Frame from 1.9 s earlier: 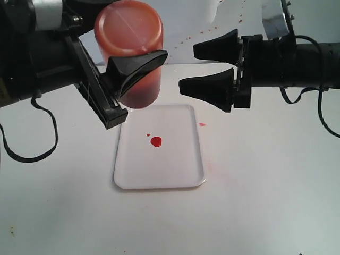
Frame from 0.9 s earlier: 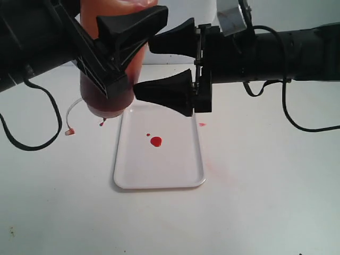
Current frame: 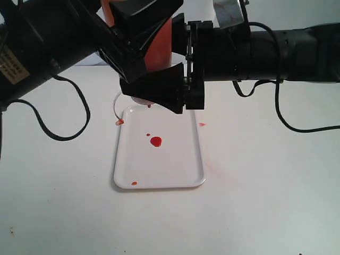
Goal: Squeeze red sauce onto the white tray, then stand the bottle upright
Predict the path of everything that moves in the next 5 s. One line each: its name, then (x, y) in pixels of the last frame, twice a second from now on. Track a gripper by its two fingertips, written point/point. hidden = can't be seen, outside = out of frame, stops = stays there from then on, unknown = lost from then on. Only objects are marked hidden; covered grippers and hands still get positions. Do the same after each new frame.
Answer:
red sauce squeeze bottle: (143, 43) (147, 43) (148, 45) (170, 32) (207, 13) (219, 13) (230, 13) (233, 22) (233, 33) (238, 42) (249, 47)
robot's left gripper: outside outside outside outside outside outside/(118, 39) (120, 3)/(175, 33) outside/(231, 29) (200, 35)/(233, 71) (213, 56)/(235, 78) (241, 68)/(264, 82)
robot's right gripper: (119, 84)/(135, 41) (119, 80)/(130, 49) (121, 83)/(132, 53) (136, 76)/(152, 50) (198, 38)/(221, 6) (204, 38)/outside (241, 16)/outside (244, 28)/outside (239, 35)/outside (242, 42)/(232, 7) (250, 42)/(241, 2)

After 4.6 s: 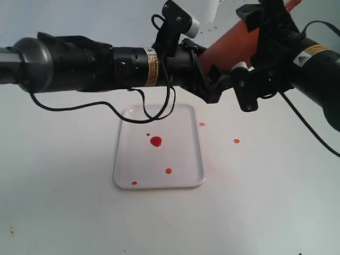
red sauce squeeze bottle: (240, 45) (251, 48) (256, 49) (257, 48) (258, 47) (253, 53) (248, 59) (250, 61) (254, 65) (254, 65) (247, 71)
robot's left gripper: (221, 62)/(243, 81) (249, 67)/(273, 82) (261, 72)/(285, 86) (262, 70)/(286, 83) (260, 70)/(285, 83) (255, 80)/(281, 90) (255, 84)/(280, 94) (256, 85)/(282, 96) (259, 88)/(284, 101) (261, 91)/(285, 105) (258, 91)/(270, 112)
robot's right gripper: (245, 45)/(236, 9) (253, 40)/outside (254, 38)/outside (261, 40)/outside (254, 42)/outside outside outside outside (285, 43)/(285, 43) (292, 34)/(302, 30) (253, 94)/(289, 59)

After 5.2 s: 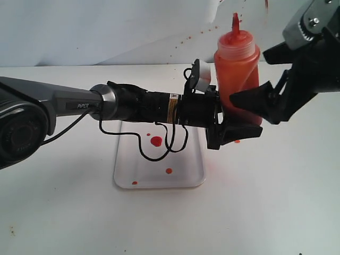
red sauce squeeze bottle: (239, 79) (242, 77) (244, 74) (253, 70) (274, 69) (260, 78) (240, 79) (234, 76) (231, 79) (231, 81) (232, 84)
robot's left gripper: (256, 105)/(263, 128) (258, 108)/(265, 132) (258, 106)/(265, 129) (254, 105)/(265, 135) (223, 105)/(233, 123) (196, 102)/(205, 117) (197, 67)/(211, 77) (199, 65)/(199, 65) (213, 62)/(213, 62) (217, 68)/(217, 68) (217, 70)/(217, 70)
robot's right gripper: (229, 101)/(261, 60) (217, 105)/(250, 63) (219, 102)/(246, 76) (234, 89)/(261, 67) (260, 89)/(290, 72) (244, 92)/(270, 79) (224, 99)/(245, 84) (215, 94)/(235, 77) (216, 94)/(235, 77) (218, 96)/(237, 79) (216, 96)/(235, 81)

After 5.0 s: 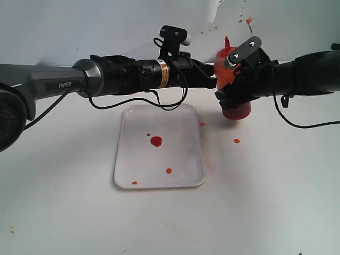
red sauce squeeze bottle: (232, 83) (231, 89) (233, 88) (235, 92) stops
robot's left gripper: (217, 70)/(217, 70) (216, 77)/(216, 77) (236, 85)/(236, 85) (236, 85)/(236, 85) (235, 81)/(235, 81) (208, 83)/(208, 83) (175, 61)/(175, 61) (106, 91)/(106, 91) (0, 123)/(0, 123) outside outside
robot's right gripper: (216, 96)/(235, 81) (214, 104)/(233, 90) (209, 109)/(237, 88) (215, 109)/(246, 88) (227, 107)/(264, 85) (248, 79)/(283, 69) (292, 68)/(292, 68) outside outside stops

